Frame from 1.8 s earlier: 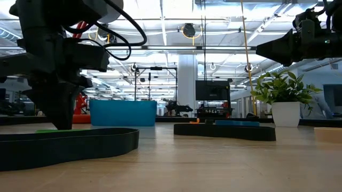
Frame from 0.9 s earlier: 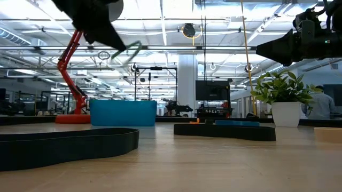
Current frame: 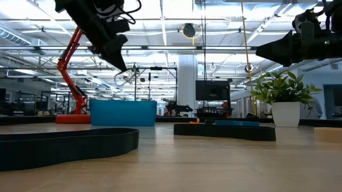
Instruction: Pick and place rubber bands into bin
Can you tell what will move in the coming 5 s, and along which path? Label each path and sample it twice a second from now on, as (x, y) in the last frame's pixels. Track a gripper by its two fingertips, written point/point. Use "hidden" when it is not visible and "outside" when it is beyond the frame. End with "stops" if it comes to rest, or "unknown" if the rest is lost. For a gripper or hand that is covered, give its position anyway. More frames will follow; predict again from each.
green rubber band: (125, 77) (120, 102) hidden hidden hidden hidden hidden hidden hidden hidden hidden
robot's left gripper: (126, 71)/(126, 71) (123, 96)/(123, 96) (124, 101)/(124, 101) (123, 101)/(124, 102) (124, 101)/(124, 102) (128, 94)/(129, 94) (132, 64)/(132, 62) (128, 58)/(127, 56) (126, 60)/(122, 50) (115, 32)/(109, 23) (96, 29)/(91, 19)
robot's right gripper: (257, 52)/(257, 55) (257, 52)/(256, 55) (257, 52)/(256, 55) (257, 52)/(256, 55) (257, 52)/(256, 55) (257, 52)/(256, 55) (257, 52)/(256, 55) (257, 52)/(256, 55) (257, 52)/(256, 55) (258, 17)/(255, 23) (218, 22)/(219, 26)

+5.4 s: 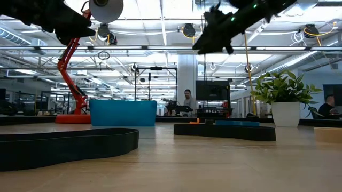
orange rubber band: (196, 122) (196, 122) (196, 122) (196, 122) (196, 122) (196, 122) (195, 122) (194, 122) (186, 109) (167, 37) (170, 27)
robot's left gripper: (96, 32)/(92, 23) (96, 34)/(91, 26) (95, 34)/(91, 26) (95, 35)/(91, 27) (95, 35)/(91, 27) (95, 35)/(91, 27) (95, 35)/(91, 27) (95, 35)/(91, 27) (95, 35)/(91, 27) (106, 33)/(103, 21) (138, 40)/(137, 26)
robot's right gripper: (193, 50)/(198, 54) (193, 92)/(200, 95) (195, 114)/(203, 116) (195, 115)/(201, 116) (195, 115)/(199, 115) (196, 116)/(200, 117) (193, 122)/(198, 123) (195, 120)/(196, 121) (186, 104)/(186, 104) (166, 37)/(166, 37) (165, 21)/(165, 21)

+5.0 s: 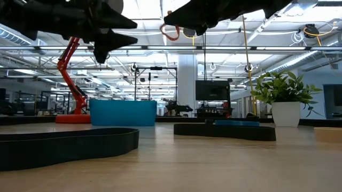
orange rubber band: (170, 27) (171, 29) (171, 30) (171, 31) (168, 35) (151, 48) (135, 69) (124, 93) (122, 100) hidden hidden
robot's left gripper: (138, 40)/(137, 26) (164, 40)/(163, 25) (173, 36)/(172, 21) (173, 36)/(173, 34) (173, 35)/(173, 34) (162, 35)/(162, 35) (131, 74)/(131, 74) (123, 98)/(124, 98) (121, 103)/(122, 103) stops
robot's right gripper: (165, 21)/(165, 21) (166, 21)/(166, 21) (168, 28)/(168, 28) (170, 32)/(170, 32) (170, 31)/(169, 33) (186, 35)/(184, 40) (189, 51)/(187, 54) (186, 58)/(185, 60) stops

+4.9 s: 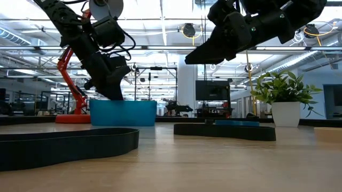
robot's left gripper: (121, 103)/(123, 103) (121, 97)/(126, 95) (133, 48)/(135, 42) (131, 27)/(130, 18) (112, 17)/(108, 7) (106, 23)/(101, 12) stops
robot's right gripper: (186, 60)/(186, 62) (191, 65)/(190, 67) (218, 78)/(218, 80) (239, 98)/(238, 98) (223, 86)/(222, 87) (202, 84)/(202, 83) (206, 101)/(209, 101) (209, 107)/(213, 107) (209, 107)/(213, 107) (209, 111)/(214, 112) (208, 112)/(212, 112)

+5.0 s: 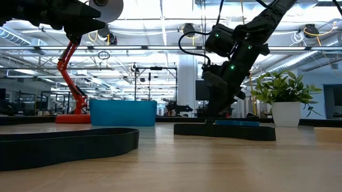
small black rubber band: (210, 122) (210, 122) (210, 122) (210, 122) (210, 122) (210, 122) (210, 123) (209, 123) (188, 91) (166, 57) (166, 58)
robot's left gripper: (106, 24)/(101, 14) (105, 26)/(100, 16) (105, 26)/(100, 17) (105, 27)/(100, 17) (105, 27)/(100, 17) (105, 27)/(100, 17) (105, 28)/(100, 18) (105, 29)/(100, 20) (104, 33)/(99, 22) (132, 41)/(129, 41) (158, 48)/(158, 56)
robot's right gripper: (208, 112)/(212, 112) (208, 111)/(211, 112) (208, 111)/(211, 112) (205, 110)/(211, 111) (205, 111)/(211, 112) (207, 115)/(213, 116) (208, 123)/(214, 124) (209, 123)/(211, 124) (172, 88)/(172, 88) (161, 60)/(161, 60) (161, 58)/(161, 58)

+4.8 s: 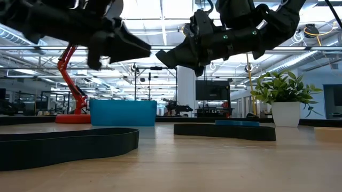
small black rubber band: (166, 59) (167, 57) (166, 57) (166, 57) (166, 58) (167, 59) (168, 61) (168, 62) (168, 61) (170, 62) (172, 63)
robot's left gripper: (151, 47)/(150, 53) (162, 47)/(162, 55) (161, 47)/(161, 56) (159, 50)/(159, 58) (159, 50)/(159, 58) (157, 51)/(158, 60) (159, 53)/(159, 55) (160, 51)/(160, 52) (158, 51)/(158, 52) (159, 56)/(160, 55) (159, 59)/(159, 58)
robot's right gripper: (161, 60)/(161, 60) (161, 58)/(161, 58) (161, 60)/(161, 60) (161, 60)/(161, 60) (161, 60)/(161, 60) (161, 60)/(161, 60) (161, 60)/(161, 60) (162, 61)/(162, 62) (162, 61)/(162, 62) (161, 58)/(161, 59) (159, 52)/(159, 52)

